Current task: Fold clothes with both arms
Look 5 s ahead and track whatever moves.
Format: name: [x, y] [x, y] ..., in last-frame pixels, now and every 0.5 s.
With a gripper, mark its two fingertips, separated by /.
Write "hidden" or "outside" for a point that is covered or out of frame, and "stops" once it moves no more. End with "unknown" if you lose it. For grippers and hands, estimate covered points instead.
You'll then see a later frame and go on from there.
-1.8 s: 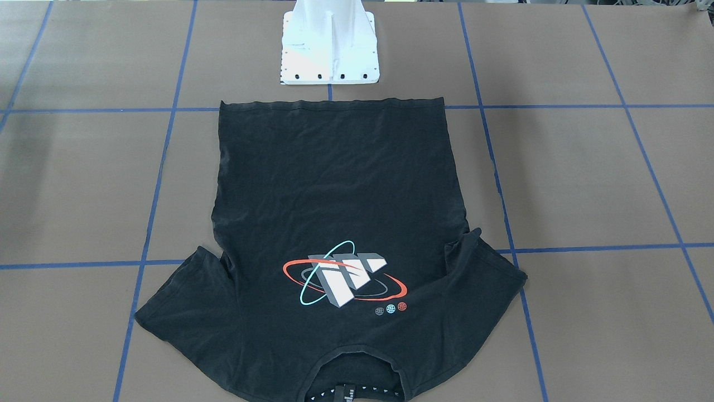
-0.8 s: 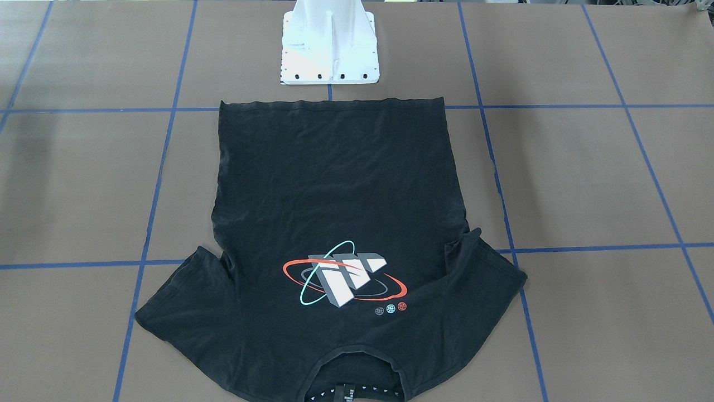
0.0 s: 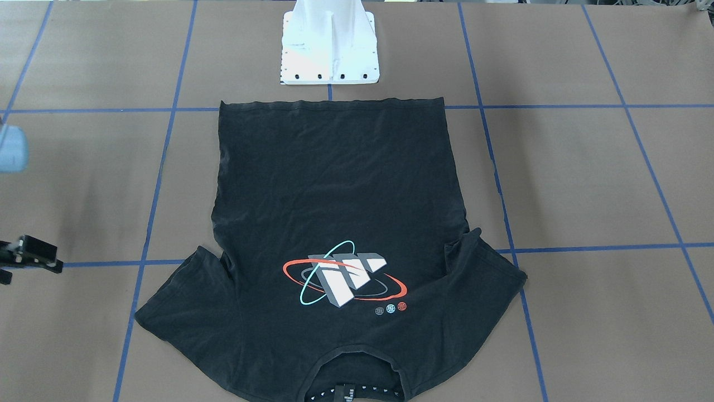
robot's left gripper: outside outside outside outside outside outside outside outside outside outside/[690, 179] [628, 241]/[587, 227]
robot's right gripper: [59, 267]/[12, 277] [116, 303]/[70, 313] [147, 307]/[104, 318] [155, 311]/[117, 320] [157, 313]/[125, 320] [147, 319]/[146, 319] [185, 313]/[185, 313] [262, 293]/[261, 293] [279, 297]/[278, 297] [295, 295]/[271, 296] [282, 254]/[242, 260]

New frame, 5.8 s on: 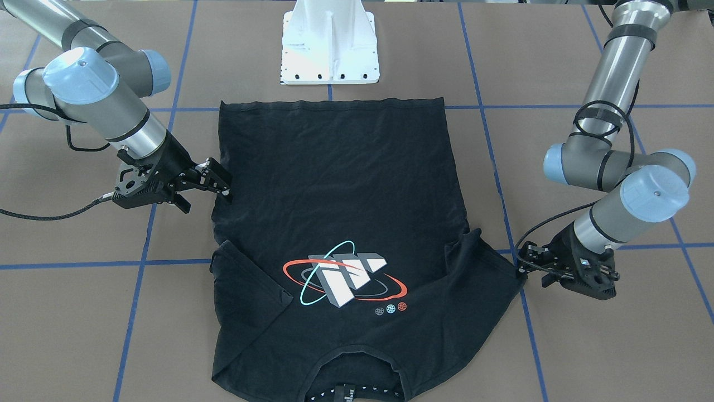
robot's left gripper: [543, 284]/[515, 274] [534, 284]/[514, 277] [524, 280]/[519, 279] [517, 286]/[516, 286] [471, 297]/[470, 297] [427, 292]/[427, 292] [427, 288]/[413, 286] [450, 246]/[410, 236] [465, 203]/[427, 190] [470, 196]/[433, 186] [472, 195]/[436, 186]
robot's right gripper: [230, 203]/[192, 211] [229, 204]/[190, 212] [229, 204]/[190, 212] [228, 204]/[189, 212] [225, 205]/[186, 213] [223, 206]/[184, 214] [222, 207]/[183, 215] [235, 193]/[198, 191] [248, 140]/[220, 131] [234, 111]/[210, 102] [228, 107]/[208, 100]

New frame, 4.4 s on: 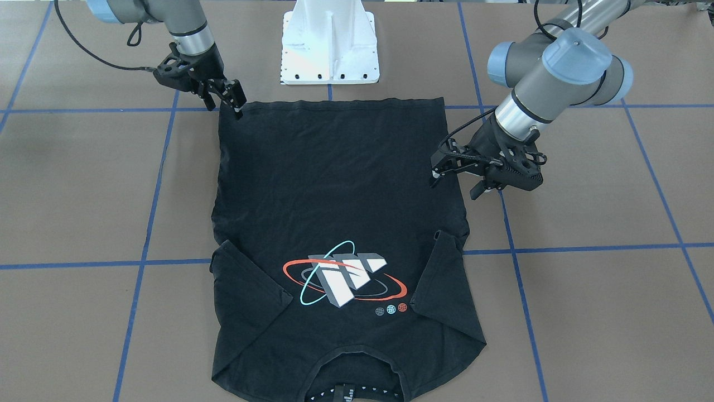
black printed T-shirt: [340, 255] [340, 255] [340, 255] [340, 255] [340, 255] [340, 255] [337, 251] [333, 247] stops
robot's left gripper: [469, 196]/[432, 186] [471, 195]/[435, 186] [475, 195]/[438, 186] [475, 195]/[438, 186] [475, 195]/[438, 187] [473, 194]/[437, 186] [456, 174]/[421, 166] [456, 129]/[424, 124] [439, 104]/[410, 105] [442, 93]/[415, 96] [441, 93]/[417, 96]
robot's right gripper: [237, 115]/[212, 107] [228, 107]/[206, 100] [230, 106]/[212, 100] [230, 107]/[214, 102] [223, 107]/[221, 106] [218, 109]/[218, 109] [214, 100]/[214, 100] [213, 88]/[213, 88] stops

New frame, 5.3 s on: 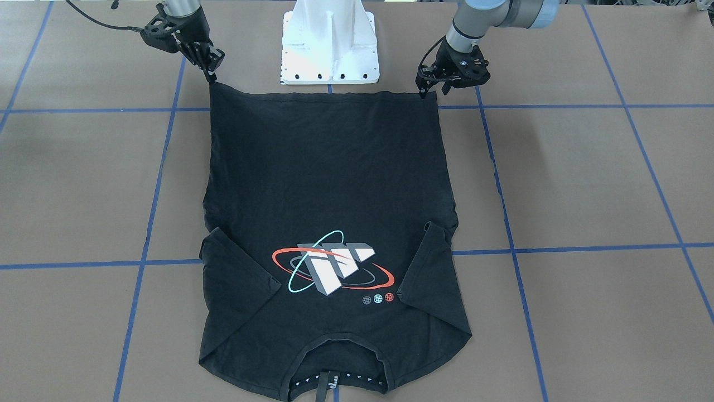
black printed T-shirt: [330, 243] [330, 243] [330, 243] [330, 243] [330, 232] [329, 224] [329, 233] [329, 243] [330, 252] [332, 261] [334, 268]
robot's left gripper: [441, 94]/[420, 97] [440, 95]/[424, 98] [439, 94]/[425, 96] [432, 94]/[432, 94] [440, 84]/[440, 84] [442, 65]/[442, 65] [440, 56]/[440, 56] [456, 106]/[456, 106] [487, 163]/[487, 163] [489, 204]/[489, 204] [495, 257]/[494, 257]
robot's right gripper: [213, 83]/[213, 83] [213, 83]/[213, 83] [213, 83]/[213, 83] [213, 83]/[213, 83] [214, 80]/[213, 80] [205, 62]/[205, 61] [195, 66]/[195, 66] [203, 112]/[203, 112] [179, 164]/[179, 164] [170, 219]/[170, 219] [182, 281]/[182, 281]

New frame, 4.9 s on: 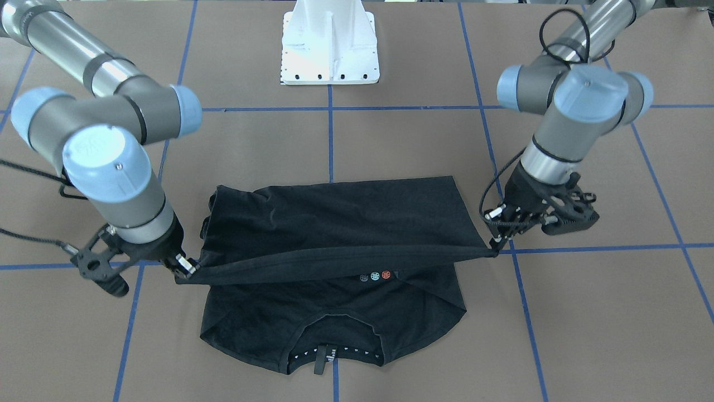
robot's left gripper: [494, 249]/[494, 249] [498, 284]/[498, 284] [500, 294]/[498, 294] [509, 299]/[498, 302] [512, 297]/[500, 299] [518, 289]/[506, 291] [519, 283]/[506, 285] [521, 282]/[508, 284] [524, 281]/[511, 283] [529, 282]/[516, 284] [531, 282]/[518, 284]
robot's right gripper: [181, 273]/[181, 273] [186, 297]/[186, 297] [193, 307]/[193, 307] [205, 320]/[191, 310] [221, 254]/[199, 240] [225, 200]/[204, 188] [236, 189]/[216, 180] [239, 187]/[222, 179] [238, 190]/[222, 183] [237, 192]/[222, 187] [232, 192]/[226, 190]

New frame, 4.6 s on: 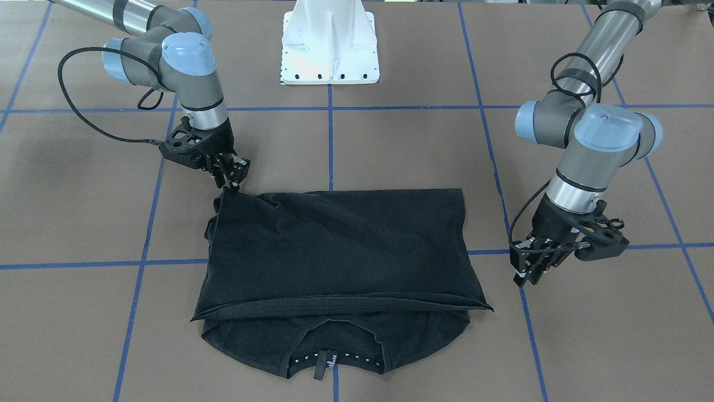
black printed T-shirt: [338, 276] [338, 276] [338, 276] [331, 268] [322, 257] [287, 196] [275, 174] stops
robot's left gripper: [530, 282]/[517, 284] [531, 282]/[518, 284] [531, 280]/[518, 282] [530, 277]/[517, 279] [529, 268]/[516, 269] [519, 258]/[506, 259] [480, 225]/[467, 225] [440, 182]/[426, 183] [420, 167]/[405, 169] stops
robot's right gripper: [236, 192]/[223, 188] [229, 191]/[228, 191] [226, 190]/[226, 190] [214, 177]/[214, 177] [218, 125]/[218, 125] [231, 62]/[231, 62] [237, 52]/[234, 50] [238, 87]/[219, 73] [220, 128]/[198, 112] [210, 159]/[186, 142] [208, 161]/[184, 144]

